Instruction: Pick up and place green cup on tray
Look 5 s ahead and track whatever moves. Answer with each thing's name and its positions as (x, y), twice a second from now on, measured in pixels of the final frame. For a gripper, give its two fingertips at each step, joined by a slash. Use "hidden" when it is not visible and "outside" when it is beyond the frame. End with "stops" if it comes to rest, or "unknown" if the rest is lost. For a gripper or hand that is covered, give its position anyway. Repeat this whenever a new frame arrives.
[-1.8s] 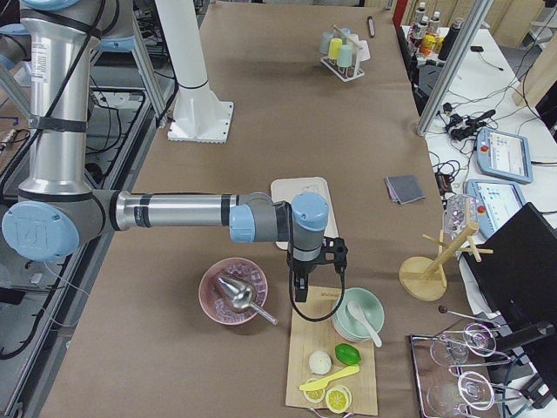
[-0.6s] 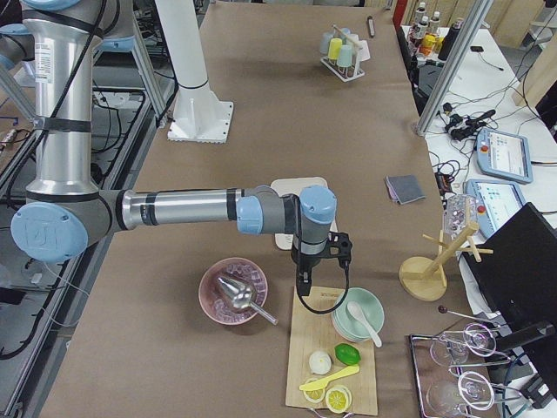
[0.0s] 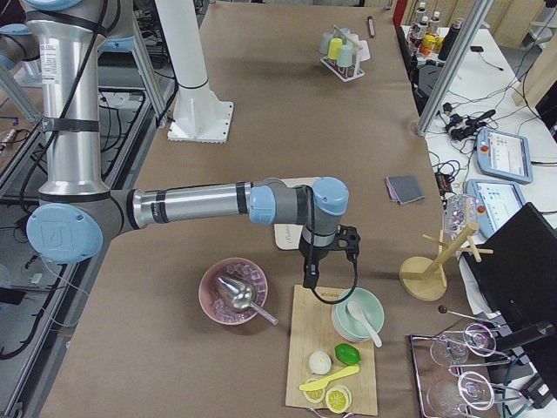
robot's left gripper: outside outside outside outside outside outside/(316, 5) (334, 7)/(319, 15) (339, 21)/(323, 31) (342, 28)/(326, 41) (350, 22)/(335, 34) (351, 25)/(338, 33)
robot's right gripper: (307, 258)/(307, 285) (315, 248)/(315, 275) (313, 241)/(311, 267) (312, 231)/(311, 255) (316, 236)/(316, 260) (320, 238)/(320, 261) (321, 236)/(320, 259) (324, 230)/(324, 251) (321, 233)/(321, 253) (316, 241)/(315, 255) (315, 241)/(314, 255)

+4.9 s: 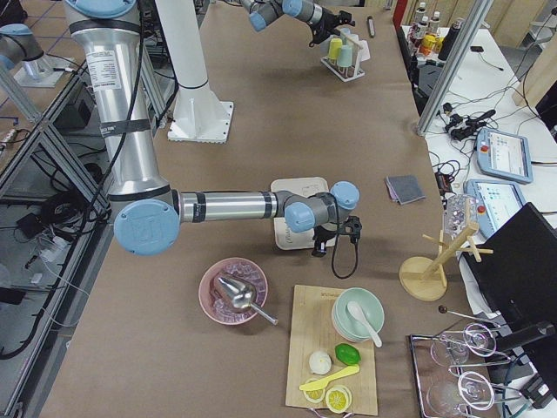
cream rectangular tray: (304, 212) (308, 212) (311, 211) (311, 200) (308, 185) (307, 169) (308, 150) (309, 141) (310, 131) (307, 126) (303, 122)
robot's left gripper: (352, 24)/(339, 32) (348, 31)/(336, 32) (345, 38)/(334, 35) (344, 44)/(333, 40) (345, 51)/(335, 46) (349, 54)/(338, 48) (351, 55)/(341, 50) stops
robot's right gripper: (315, 241)/(314, 255) (314, 241)/(314, 253) (313, 246)/(313, 248) (313, 241)/(313, 243) (310, 218)/(310, 219) (313, 189)/(313, 190) (314, 169)/(314, 170) (315, 156)/(315, 157) (313, 147)/(313, 148) (309, 141)/(309, 142) (304, 139)/(304, 140)

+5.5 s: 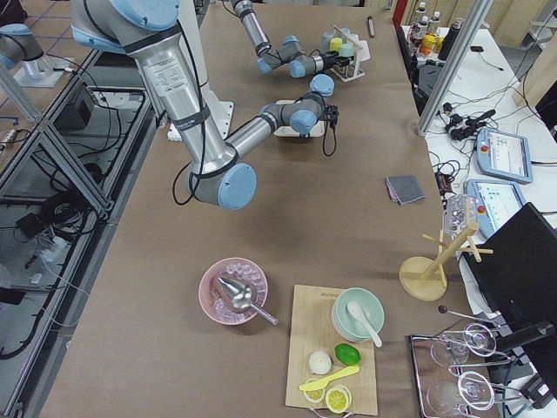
pale green cup: (346, 55) (344, 48) (343, 40) (344, 34) (342, 34) (336, 41) (328, 49) (314, 61) (303, 75) (295, 92) (294, 101)
robot's left gripper: (351, 56)/(344, 52) (351, 52)/(344, 48) (349, 45)/(342, 40) (350, 37)/(343, 32) (350, 34)/(345, 32) (346, 37)/(342, 38) (333, 52)/(329, 57) (321, 62)/(314, 70) (306, 79)/(294, 86) (300, 100)/(286, 103) (298, 110)/(284, 111)
robot's right gripper: (302, 136)/(302, 137) (297, 139)/(297, 140) (295, 139)/(295, 146) (304, 136)/(302, 153) (318, 148)/(317, 166) (331, 174)/(332, 194) (322, 207)/(325, 230) (304, 250)/(307, 278) (295, 269)/(299, 300) (296, 272)/(299, 303) (295, 276)/(298, 308)

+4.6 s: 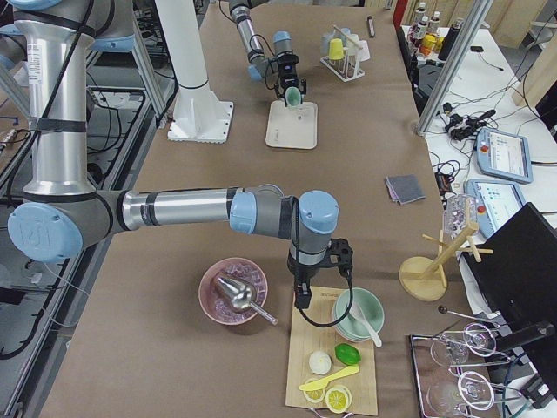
pale green cup: (293, 96) (294, 103) (295, 108) (294, 111) stops
robot's left gripper: (299, 103)/(286, 106) (299, 112)/(285, 113) (301, 116)/(288, 117) (300, 119)/(287, 120) (298, 118)/(286, 119) (298, 117)/(285, 119) (298, 119)/(285, 120) (299, 118)/(285, 119) (301, 111)/(283, 113) (299, 107)/(281, 109) (299, 103)/(280, 105)
robot's right gripper: (296, 273)/(299, 304) (295, 277)/(298, 308) (297, 275)/(300, 306) (295, 274)/(298, 305) (295, 270)/(299, 301) (297, 268)/(302, 298) (300, 268)/(305, 297) (301, 267)/(307, 296) (304, 265)/(310, 294) (307, 258)/(315, 287) (309, 265)/(315, 296)

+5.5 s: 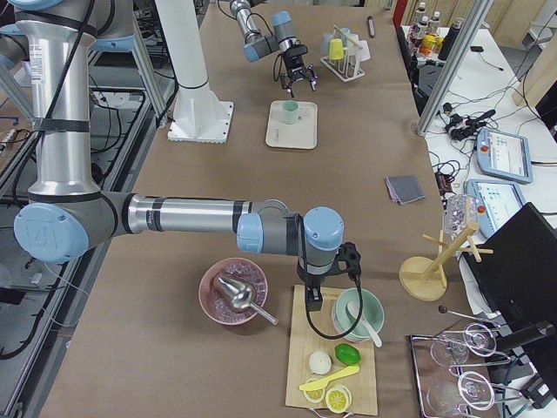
robot's left gripper: (313, 90)/(294, 96) (338, 58)/(321, 72) (349, 39)/(334, 54) (351, 19)/(338, 32) (340, 0)/(331, 8) outside outside outside outside stops

